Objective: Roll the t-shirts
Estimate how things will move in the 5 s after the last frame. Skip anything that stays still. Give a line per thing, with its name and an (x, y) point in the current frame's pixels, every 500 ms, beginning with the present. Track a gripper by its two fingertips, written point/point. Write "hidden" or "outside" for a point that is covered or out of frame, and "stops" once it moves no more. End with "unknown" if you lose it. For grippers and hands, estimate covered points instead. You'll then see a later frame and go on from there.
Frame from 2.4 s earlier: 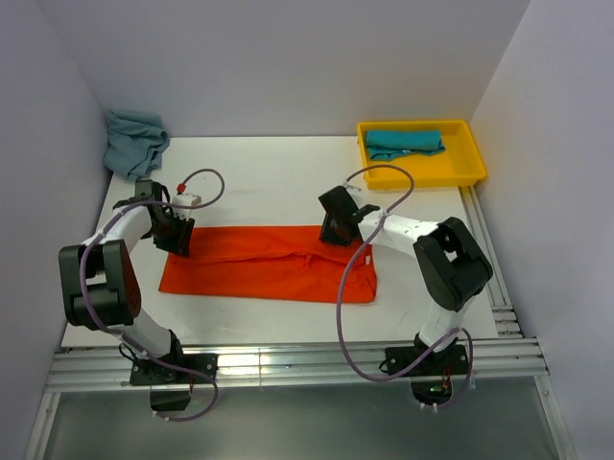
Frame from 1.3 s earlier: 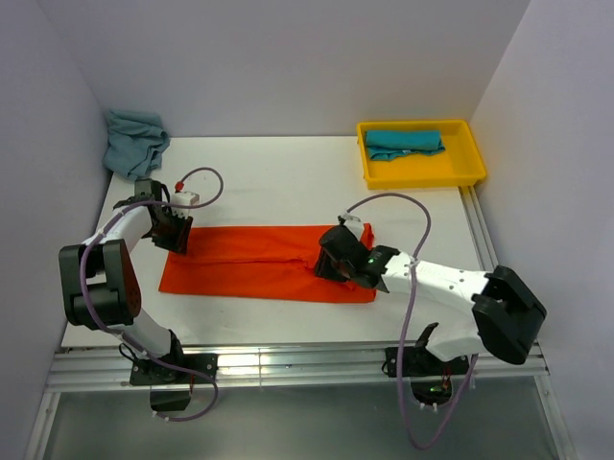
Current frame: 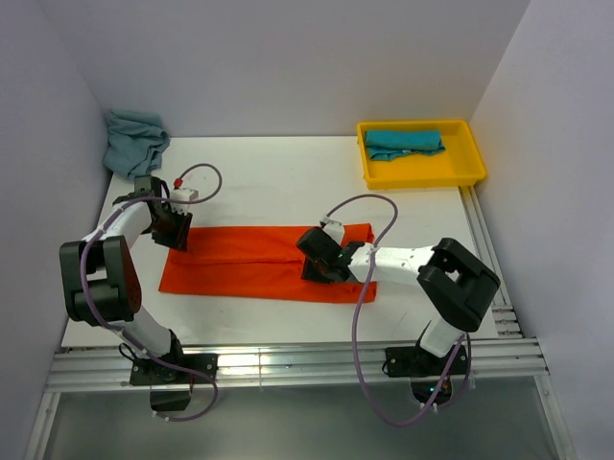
orange t-shirt: (270, 264) (270, 264) (270, 264) (279, 263) (309, 263) (330, 264) stops
robot's left gripper: (180, 248)/(186, 250) (174, 237)/(185, 240) (168, 229)/(180, 231) (166, 226)/(179, 229) (163, 228)/(175, 230) (167, 231)/(180, 233) (187, 226)/(199, 226) (219, 227)/(229, 227) (231, 231)/(240, 230) (237, 233)/(243, 232) (239, 235)/(239, 235)
robot's right gripper: (304, 274)/(313, 275) (305, 251)/(315, 254) (332, 259)/(349, 267) (335, 257)/(353, 270) (377, 258)/(395, 273) (403, 255)/(421, 270) (345, 249)/(366, 262) (239, 263)/(261, 268) (221, 278)/(241, 281) (228, 285)/(234, 286) (232, 286)/(236, 287)

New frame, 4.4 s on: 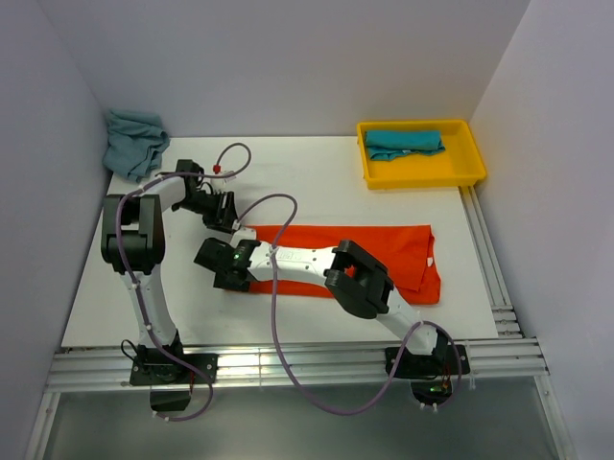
orange t-shirt: (333, 264) (333, 264) (333, 264) (333, 263) (334, 263) (338, 263) (344, 263) (349, 263) (352, 263) stops
robot's left gripper: (236, 232)/(243, 231) (239, 235)/(240, 235) (238, 235)/(239, 235) (239, 236)/(240, 236) (238, 236)/(238, 236) (242, 231)/(242, 231) (251, 228)/(251, 228) (259, 232)/(259, 232) (263, 231)/(263, 231) (267, 229)/(267, 229) (270, 230)/(270, 230)
robot's right gripper: (224, 284)/(237, 286) (234, 287)/(234, 287) (216, 280)/(226, 281) (226, 287)/(229, 288) (230, 287)/(230, 287) (232, 279)/(232, 279) (247, 281)/(247, 281) (257, 287)/(257, 287) (263, 283)/(263, 283) (260, 273)/(260, 273) (258, 270)/(258, 270)

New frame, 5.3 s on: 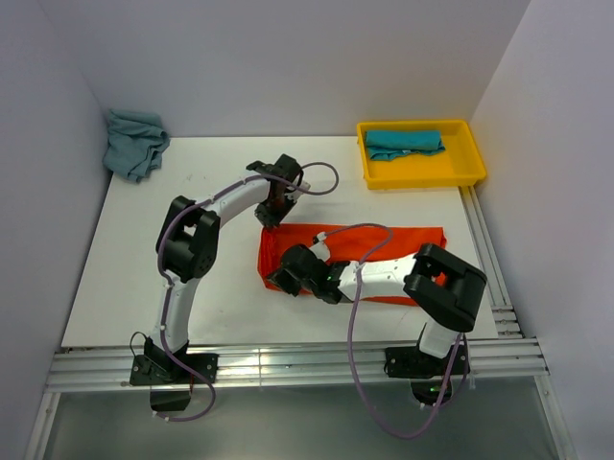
robot's left gripper: (270, 231)/(270, 231) (270, 228)/(278, 234) (275, 205)/(287, 214) (251, 235)/(260, 240) (259, 246)/(269, 251) (261, 248)/(271, 253) stops
robot's right gripper: (268, 277)/(268, 277) (276, 281)/(276, 281) (279, 283)/(279, 283) (282, 283)/(282, 283) (282, 283)/(282, 283) (279, 274)/(286, 282) (267, 274)/(285, 284) (271, 284)/(291, 294) (270, 283)/(288, 292) (270, 281)/(277, 285) (280, 291)/(280, 291)

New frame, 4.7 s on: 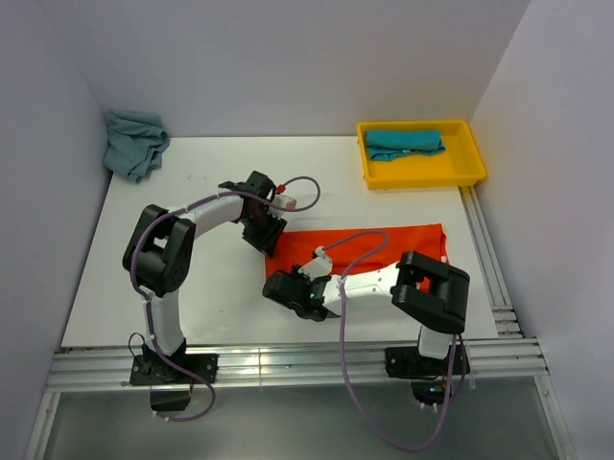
orange t-shirt: (359, 265) (360, 266) (360, 266) (360, 266) (362, 267) (361, 268) (355, 268) (348, 269) (343, 269) (339, 270) (334, 270)
robot's left gripper: (264, 251)/(272, 256) (264, 252)/(273, 257) (264, 252)/(273, 258) (264, 252)/(272, 258) (264, 249)/(273, 256) (265, 247)/(274, 254) (259, 237)/(271, 240) (254, 239)/(265, 239) (246, 254)/(258, 253) (254, 255)/(254, 255) (249, 250)/(249, 250)
robot's right gripper: (278, 287)/(278, 288) (274, 291)/(277, 294) (263, 295)/(275, 303) (264, 263)/(275, 266) (263, 278)/(279, 281) (269, 290)/(283, 291) (276, 291)/(278, 291) (265, 288)/(266, 289) (258, 286)/(258, 286) (253, 286)/(253, 286) (236, 274)/(250, 278)

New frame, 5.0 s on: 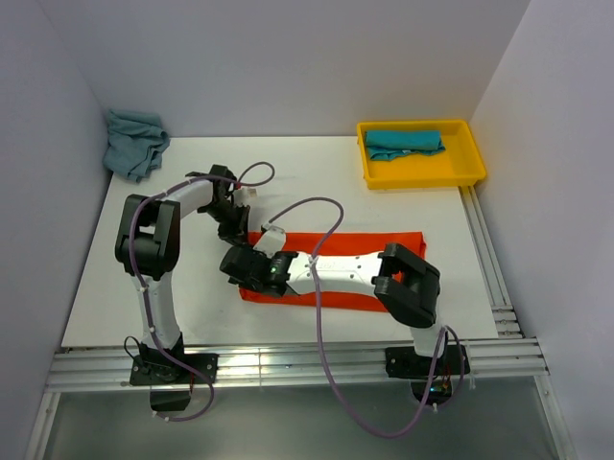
robot's left gripper: (249, 250)/(249, 250) (248, 250)/(248, 250) (247, 250)/(247, 250) (246, 250)/(246, 250) (242, 238)/(251, 238) (228, 233)/(236, 232) (235, 262)/(242, 260) (241, 258)/(247, 257) (248, 260)/(251, 260) stops
robot's right gripper: (236, 274)/(250, 278) (240, 269)/(254, 271) (240, 272)/(254, 274) (244, 279)/(247, 279) (245, 277)/(245, 277) (244, 277)/(244, 277) (242, 277)/(242, 277) (241, 277)/(241, 277) (241, 277)/(241, 277) (237, 271)/(245, 278) (244, 288)/(244, 288)

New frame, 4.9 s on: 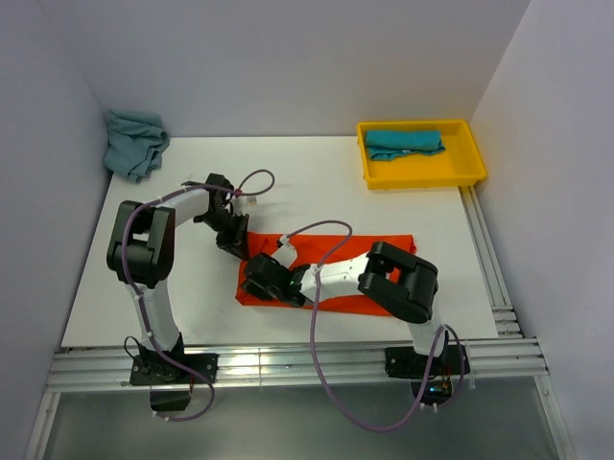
robot's left gripper: (248, 259)/(248, 259) (245, 260)/(245, 260) (240, 255)/(240, 255) (241, 251)/(241, 251) (242, 251)/(242, 251) (242, 252)/(242, 252) (243, 252)/(243, 252) (243, 252)/(243, 252) (243, 253)/(243, 253) (243, 250)/(245, 251) (241, 229)/(250, 231)
robot's right gripper: (243, 287)/(244, 287) (239, 288)/(248, 293) (231, 273)/(244, 276) (230, 269)/(241, 271) (230, 269)/(240, 270) (228, 266)/(239, 267) (227, 268)/(238, 269) (230, 274)/(240, 275) (230, 276)/(242, 278) (238, 279)/(238, 279) (235, 282)/(235, 282)

